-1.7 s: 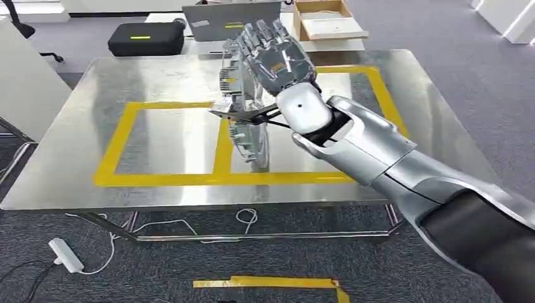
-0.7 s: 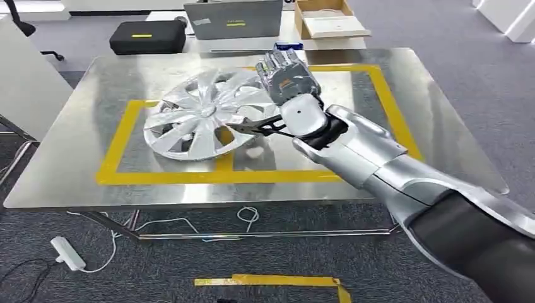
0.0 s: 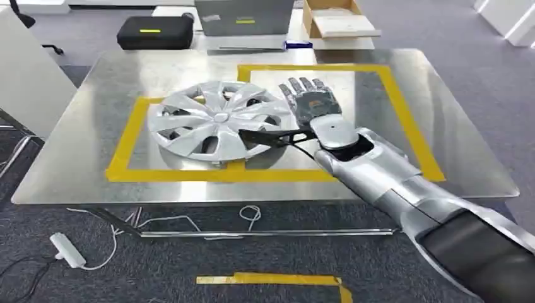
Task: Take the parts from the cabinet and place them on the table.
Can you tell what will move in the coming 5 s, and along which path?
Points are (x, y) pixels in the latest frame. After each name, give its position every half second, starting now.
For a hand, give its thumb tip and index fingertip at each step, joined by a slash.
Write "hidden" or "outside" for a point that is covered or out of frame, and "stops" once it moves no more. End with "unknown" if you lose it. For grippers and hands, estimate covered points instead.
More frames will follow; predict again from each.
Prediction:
silver hubcap: (220, 120) (226, 121) (223, 123) (221, 121) (229, 113) (224, 100) (225, 89) (227, 75) (228, 62) (234, 49) (237, 39)
right robot hand: (278, 134)/(282, 85) (335, 116)/(364, 69) (392, 107)/(448, 65) (426, 110)/(499, 75) outside outside outside outside outside outside outside

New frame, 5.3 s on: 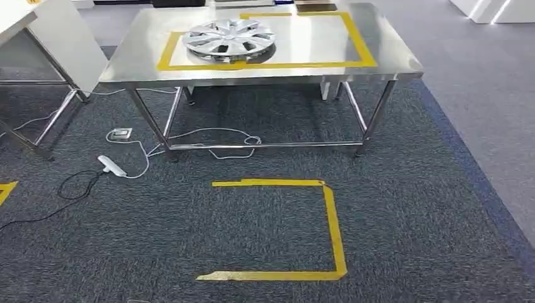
silver hubcap: (229, 39) (232, 32) (212, 31) (166, 35) (101, 45) (45, 55) (12, 61) hidden hidden hidden hidden

